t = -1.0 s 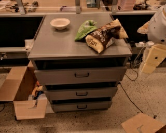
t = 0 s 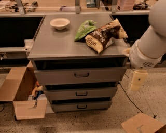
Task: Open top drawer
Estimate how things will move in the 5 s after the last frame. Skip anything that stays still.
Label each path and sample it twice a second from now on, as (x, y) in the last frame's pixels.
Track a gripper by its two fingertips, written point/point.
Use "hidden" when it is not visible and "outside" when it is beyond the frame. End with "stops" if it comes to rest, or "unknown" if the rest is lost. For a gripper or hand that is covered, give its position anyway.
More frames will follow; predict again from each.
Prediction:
grey top drawer: (81, 74) (81, 74) (81, 74) (81, 74) (81, 74) (81, 74) (81, 74) (81, 77) (81, 81) stops
robot gripper with yellow fingers: (123, 52)/(133, 91) (117, 57)/(125, 93) (112, 63)/(118, 95) (108, 66)/(114, 95) (108, 65)/(115, 95) (105, 65)/(114, 93) (102, 65)/(109, 90) (103, 70)/(106, 86) (103, 76)/(105, 84) (101, 66)/(111, 93) (101, 71)/(111, 98)

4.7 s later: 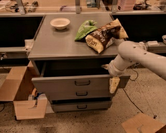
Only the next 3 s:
grey top drawer: (81, 80) (81, 81) (81, 85) (82, 91) (82, 94) stops
robot gripper with yellow fingers: (101, 66)/(111, 93) (100, 73)/(111, 100) (101, 81)/(109, 102) (102, 90)/(107, 100) (103, 93)/(107, 101) (103, 94)/(108, 104) (103, 94)/(109, 106)

